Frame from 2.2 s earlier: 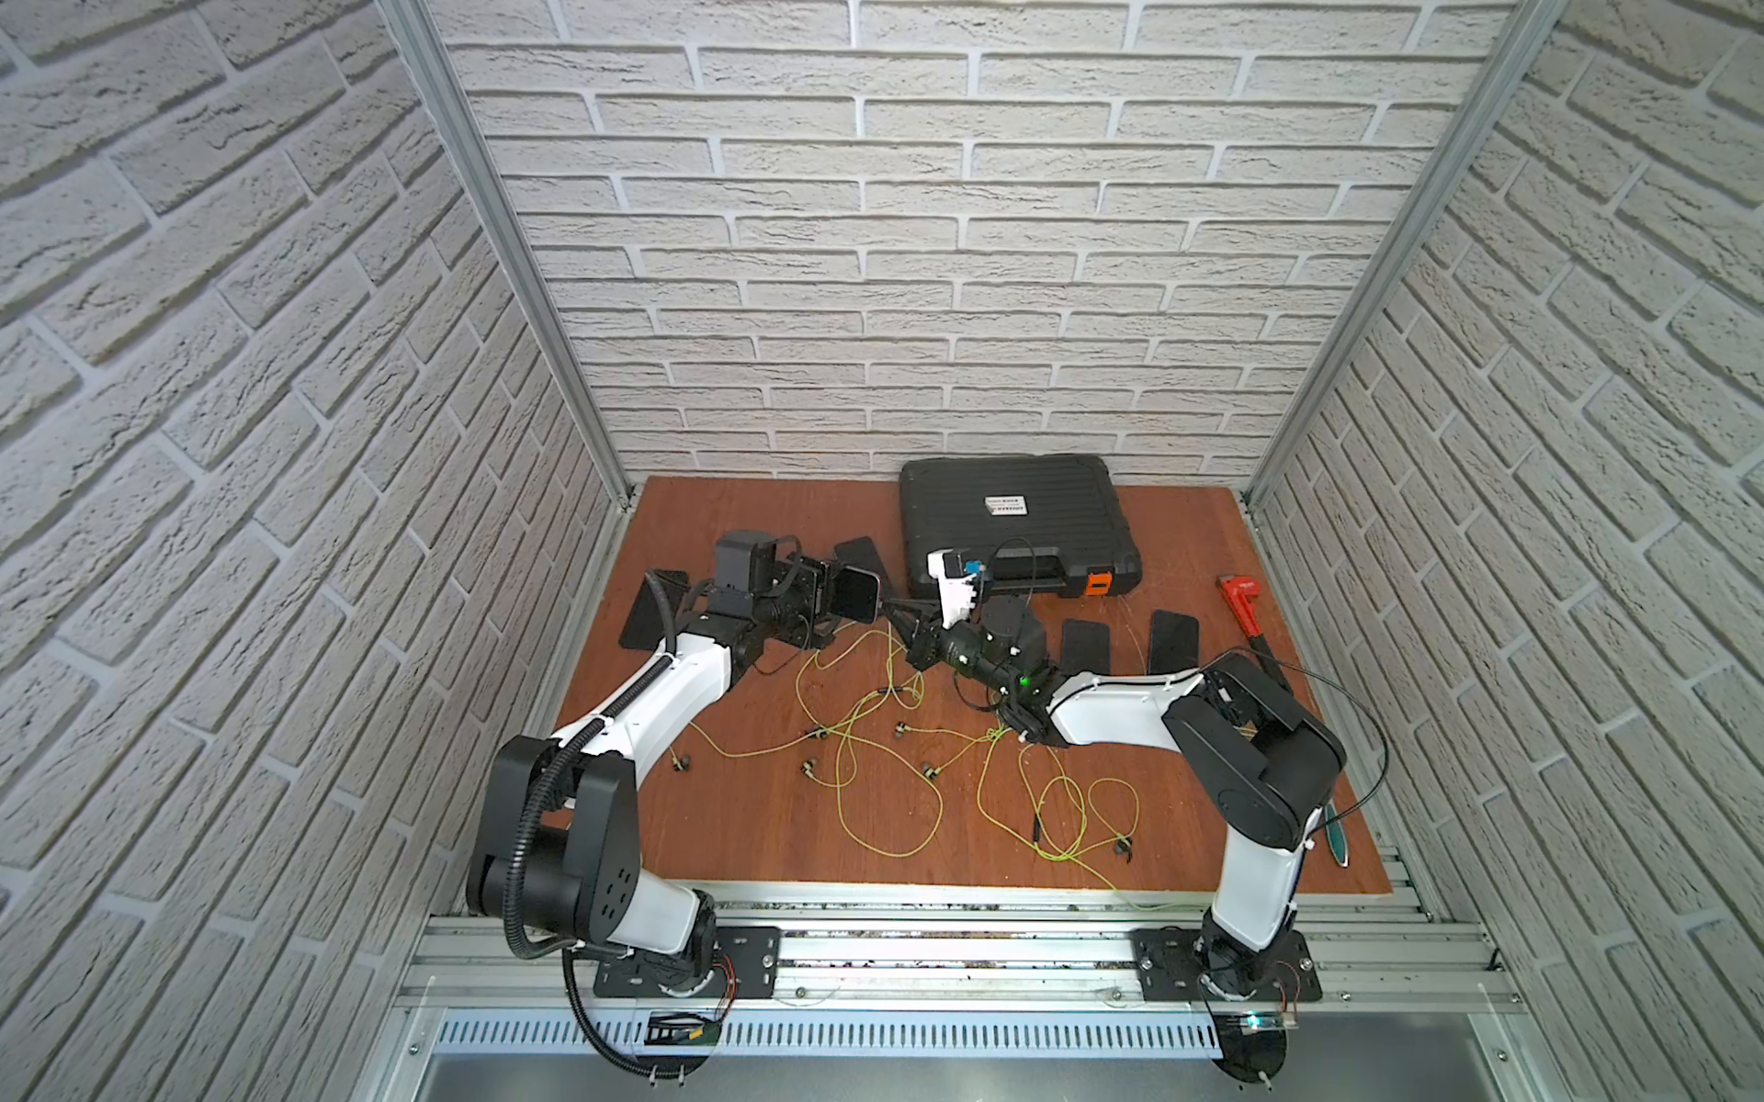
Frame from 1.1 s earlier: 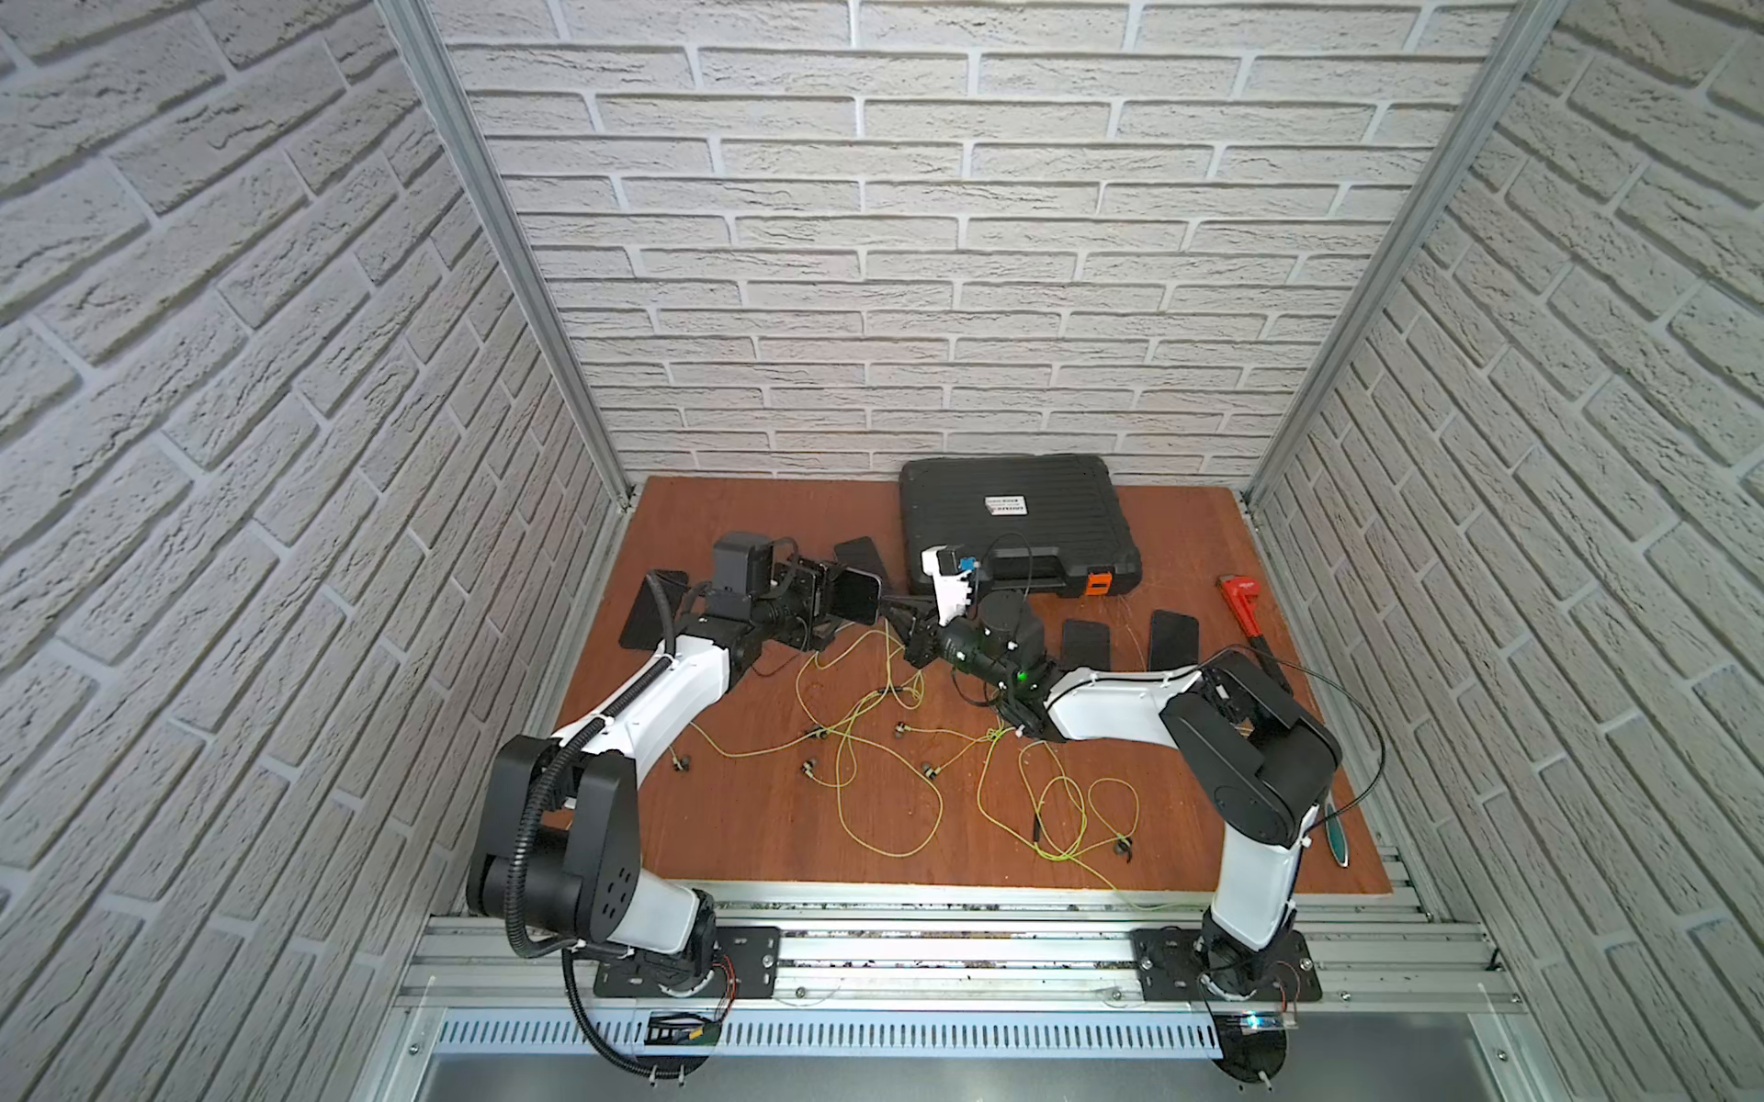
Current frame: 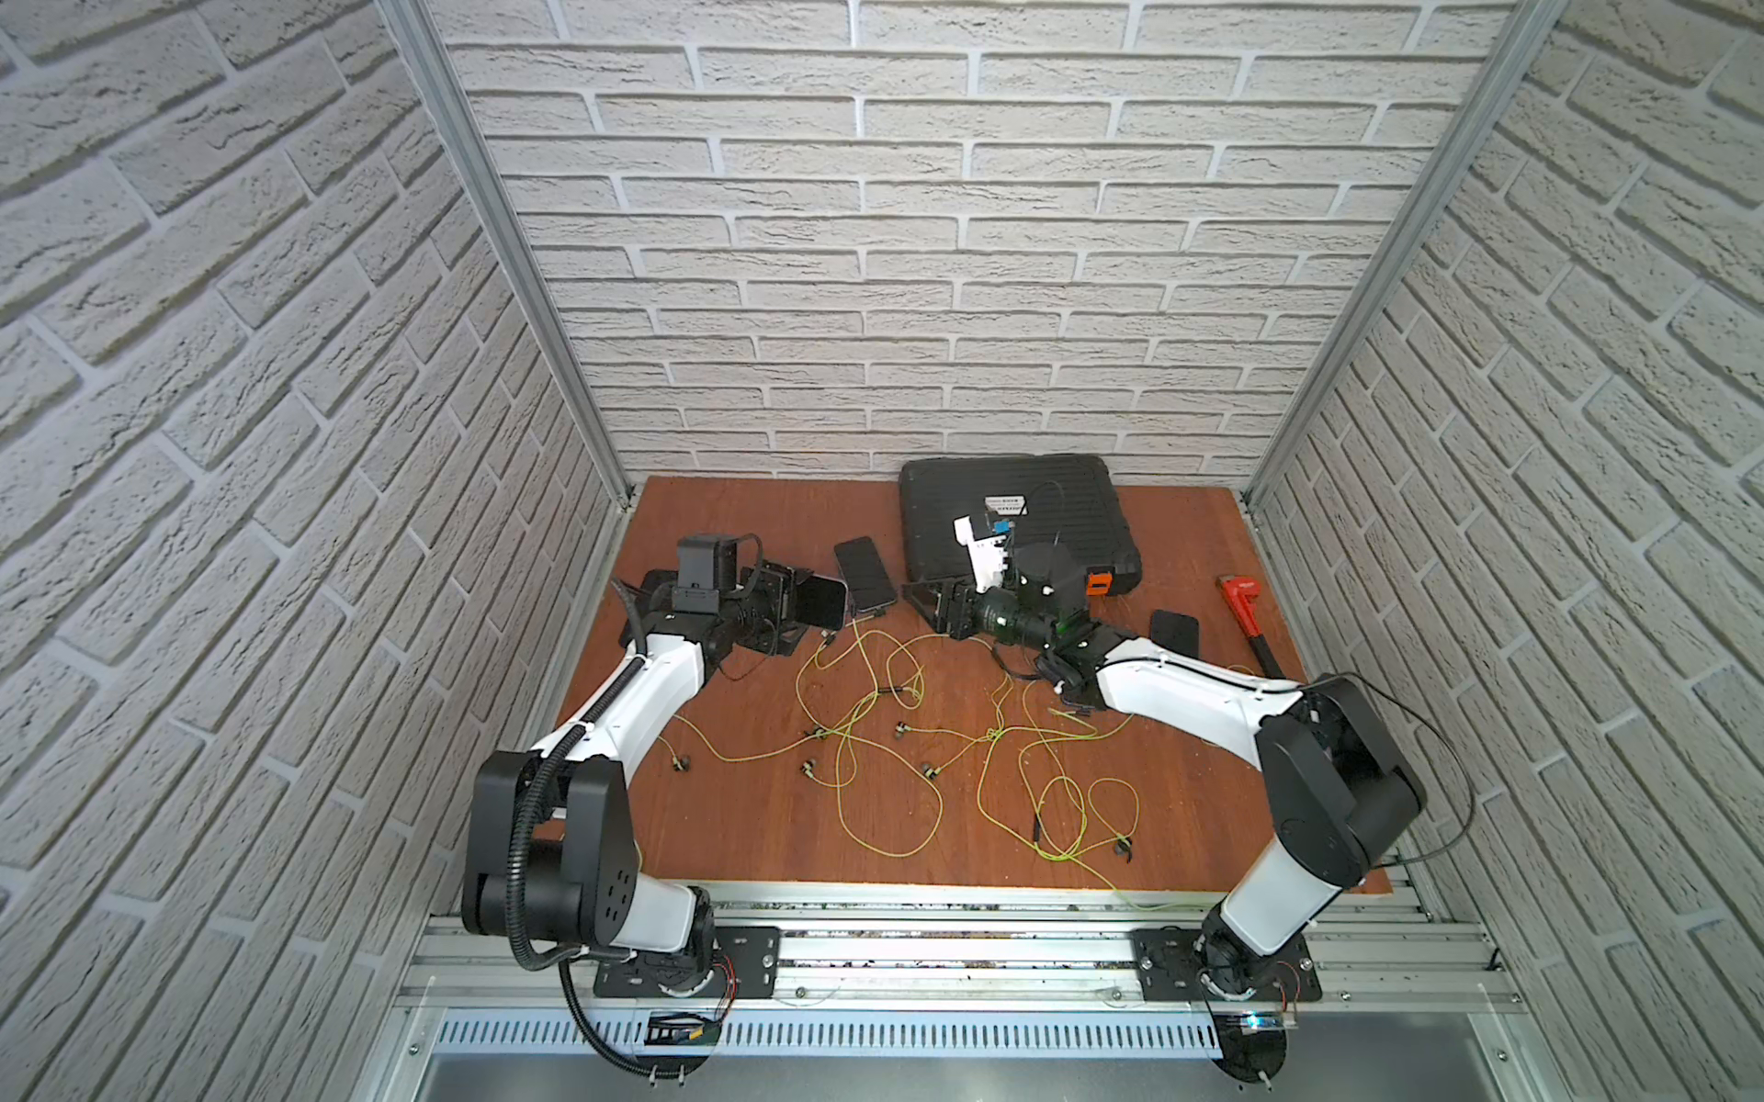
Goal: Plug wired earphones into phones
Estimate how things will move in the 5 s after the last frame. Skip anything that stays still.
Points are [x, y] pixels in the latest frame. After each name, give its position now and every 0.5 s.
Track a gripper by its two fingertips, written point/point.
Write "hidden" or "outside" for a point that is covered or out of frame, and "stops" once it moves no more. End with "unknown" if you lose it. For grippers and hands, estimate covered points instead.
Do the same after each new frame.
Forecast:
black smartphone: [805, 598] [799, 602] [809, 598] [810, 598] [808, 598] [764, 609] [709, 645] [714, 673] stops
yellow wired earphones: [733, 738] [729, 740] [733, 738] [733, 738] [733, 738] [715, 743] [683, 767] [671, 781] stops
robot's left gripper: [807, 623]/[810, 575] [794, 630]/[801, 581] [809, 622]/[815, 574] [809, 622]/[815, 573] [807, 620]/[812, 571] [758, 635]/[767, 586] [681, 647]/[721, 613] [694, 685]/[741, 666] [703, 694]/[749, 681] [696, 687]/[759, 674] [780, 678]/[806, 673]
robot's right gripper: [903, 591]/[925, 585] [899, 612]/[910, 609] [863, 609]/[870, 607] [863, 610]/[866, 608] [855, 616]/[857, 616] [885, 628]/[900, 623] [929, 651]/[946, 645] [951, 658]/[970, 653] [955, 666]/[973, 660] [957, 662]/[978, 654] [964, 660]/[986, 653]

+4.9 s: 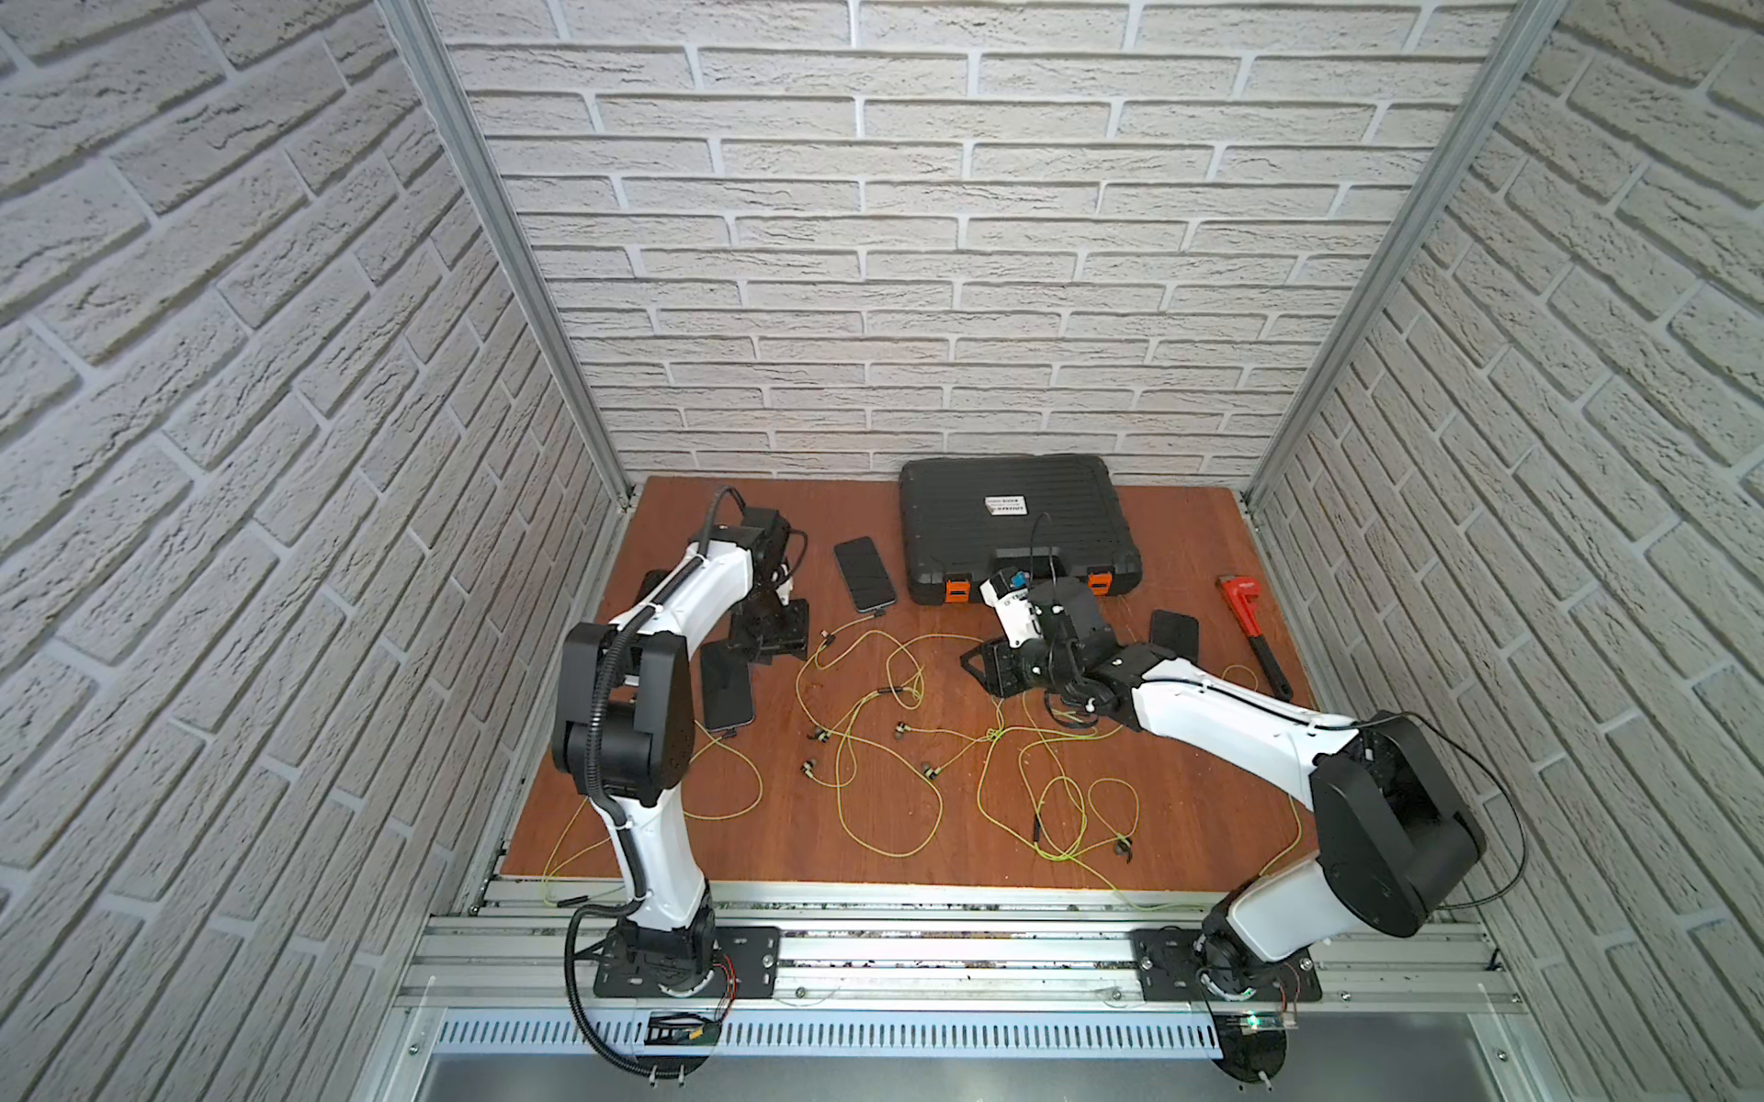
yellow wired earphones: [879, 744] [880, 746] [882, 749] [899, 766] [899, 766] [899, 766] [901, 766] [911, 766] [918, 758] stops
robot's left gripper: [770, 661]/[803, 657] [789, 682]/[804, 679] [811, 687]/[812, 687] [854, 714]/[860, 712] [753, 670]/[780, 644] [732, 658]/[751, 627] [759, 663]/[779, 632] [829, 656]/[846, 628] [863, 653]/[876, 630] [871, 655]/[880, 635] [882, 656]/[886, 644]
robot's right gripper: [963, 662]/[984, 654] [969, 656]/[990, 649] [979, 656]/[996, 651] [967, 670]/[979, 667] [880, 701]/[893, 696] [823, 718]/[842, 707] [827, 710]/[829, 708] [896, 684]/[897, 683] [897, 689]/[898, 689] [905, 678]/[906, 677] [902, 666]/[903, 666]

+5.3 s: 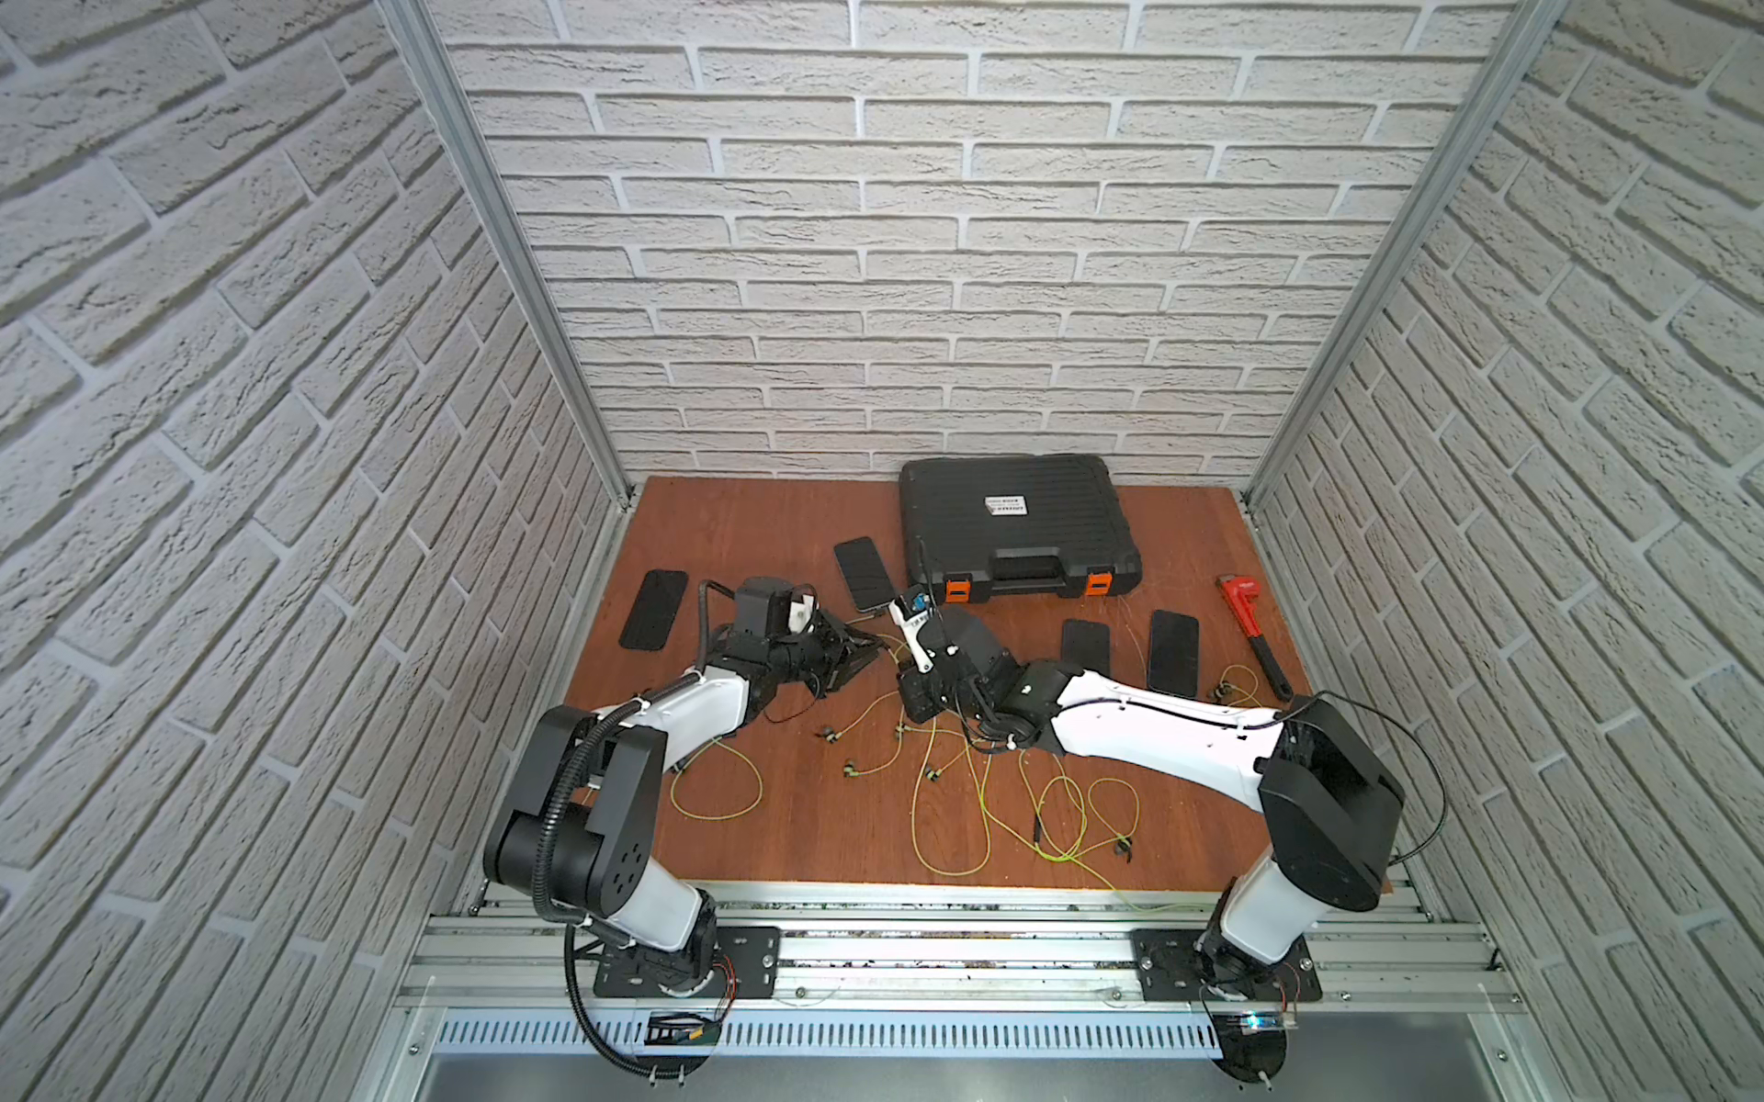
yellow wired earphones: [918, 752] [913, 754] [907, 730] [905, 721] [904, 719] [904, 719] [904, 719] [904, 721] [908, 740] [912, 758] [912, 758]
robot's left gripper: [876, 652]/[881, 642] [876, 646]/[877, 645] [869, 607]/[870, 606] [873, 601]/[874, 600] [878, 593]/[879, 592] [881, 593]/[882, 592] [880, 592]/[881, 591] [804, 586]/[834, 558] [638, 596]/[697, 576] [615, 594]/[675, 588] [632, 606]/[690, 605]
robot's right gripper: [901, 667]/[902, 666] [897, 672]/[901, 670] [911, 635]/[925, 634] [899, 601]/[902, 605] [887, 599]/[888, 603] [885, 594]/[886, 598] [886, 594]/[886, 595] [891, 597]/[892, 598] [907, 637]/[909, 637] [921, 663]/[923, 663] [925, 666]/[927, 665]

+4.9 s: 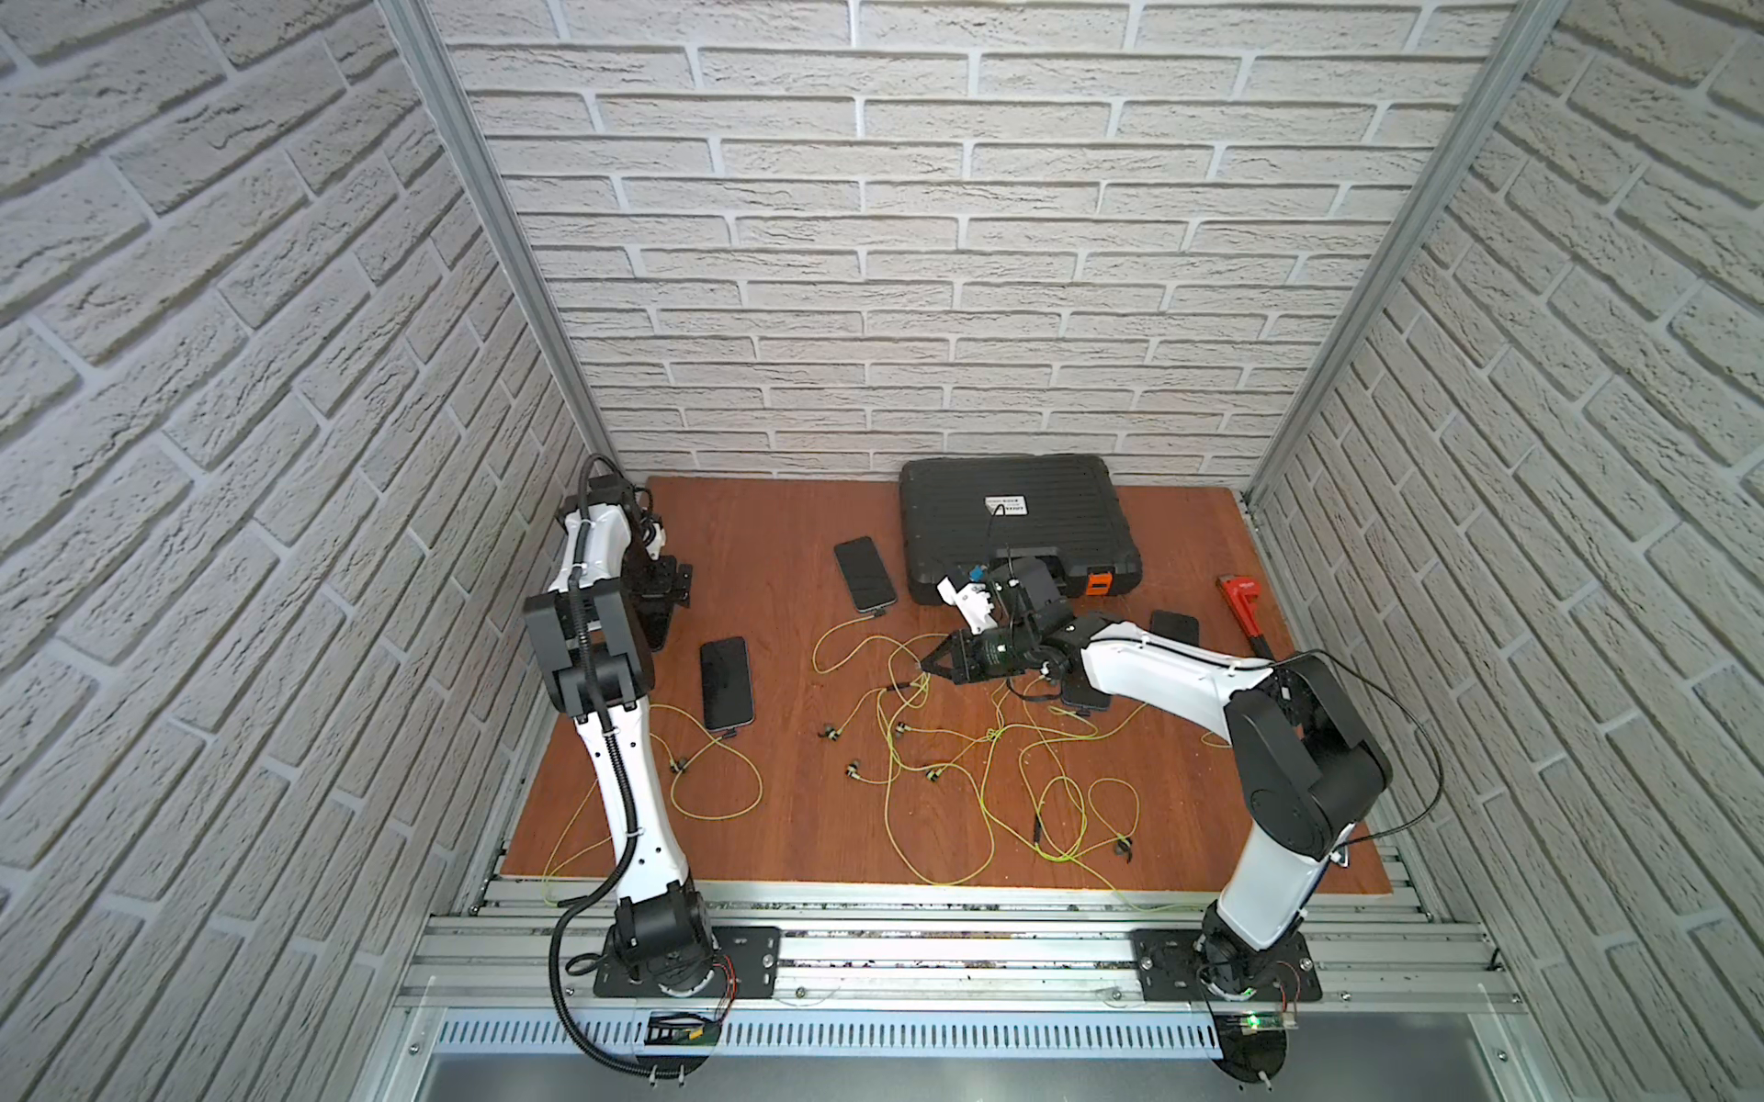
black smartphone: [653, 609] [669, 618] [680, 624] [675, 618] [670, 612] [675, 603] [696, 590] [755, 589] [843, 599] [853, 587] [861, 586]
robot's left gripper: [631, 606]/[688, 605] [658, 622]/[711, 619] [661, 628]/[714, 628] [661, 626]/[705, 624] [639, 620]/[694, 611] [649, 618]/[693, 612] [677, 609]/[720, 596] [749, 605]/[780, 571] [834, 616]/[841, 569] [863, 613]/[861, 564] [868, 613]/[866, 564]
robot's right gripper: [924, 666]/[927, 666] [926, 665]/[928, 665] [928, 670]/[930, 670] [928, 671]/[930, 671] [927, 669]/[930, 669] [930, 671]/[933, 671] [918, 639]/[920, 639] [908, 646]/[910, 646] [904, 653]/[906, 652] [920, 610]/[923, 609] [916, 598]/[919, 596]

